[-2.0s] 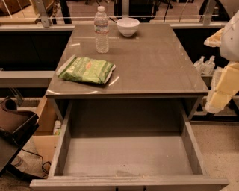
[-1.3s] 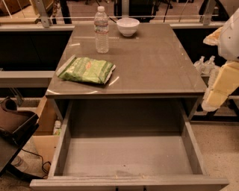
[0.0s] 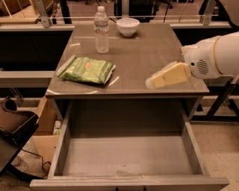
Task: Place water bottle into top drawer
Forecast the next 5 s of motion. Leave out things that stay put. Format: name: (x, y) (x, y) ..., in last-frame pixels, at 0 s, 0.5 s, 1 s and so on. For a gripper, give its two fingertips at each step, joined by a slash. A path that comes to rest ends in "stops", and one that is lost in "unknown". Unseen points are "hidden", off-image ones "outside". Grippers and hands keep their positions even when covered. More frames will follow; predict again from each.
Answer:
robot gripper: (148, 84)/(154, 76) (129, 72)/(135, 66) (118, 60)/(124, 54) (117, 56)/(124, 50) (111, 51)/(118, 45) (102, 45)/(110, 39) (92, 39)/(101, 34) (89, 37)/(97, 32) (87, 33)/(95, 28) (85, 28)/(95, 24) (83, 23)/(94, 19)

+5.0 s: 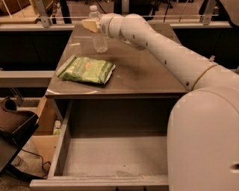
clear water bottle: (98, 31) (96, 31) (96, 31) (99, 29) (106, 23) (112, 34) (114, 52) (112, 65) (131, 73) (151, 79) (157, 84)
robot gripper: (83, 23)/(94, 19) (85, 23)/(94, 20) (85, 22)/(94, 20) (87, 20)/(96, 18) (94, 14)/(105, 10) (101, 24)/(112, 20) (103, 40)/(117, 36) (100, 53)/(114, 48) (119, 61)/(135, 55) (141, 68)/(158, 62) (148, 74)/(164, 68)

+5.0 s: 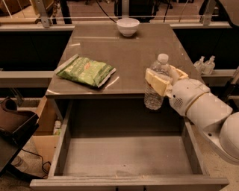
clear water bottle: (157, 84) (164, 92) (164, 105) (160, 121) (155, 126) (148, 127) (141, 128) (136, 129) (131, 130) (129, 133) (128, 137)
robot gripper: (148, 74)/(164, 68) (154, 84)/(169, 75) (154, 98)/(167, 88) (151, 115)/(162, 103) (146, 121)/(156, 109) (139, 123)/(150, 111) (133, 125)/(143, 112) (129, 127)/(139, 113) (124, 128)/(134, 114) (122, 132)/(131, 116) (121, 135)/(129, 120)

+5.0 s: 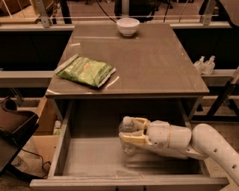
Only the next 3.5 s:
robot gripper: (121, 135)/(129, 120) (121, 136)/(130, 121) (121, 137)/(131, 122) (122, 137)/(132, 123) (123, 137)/(133, 123) (122, 137)/(133, 123) (122, 137)/(133, 123) (122, 141)/(132, 123)

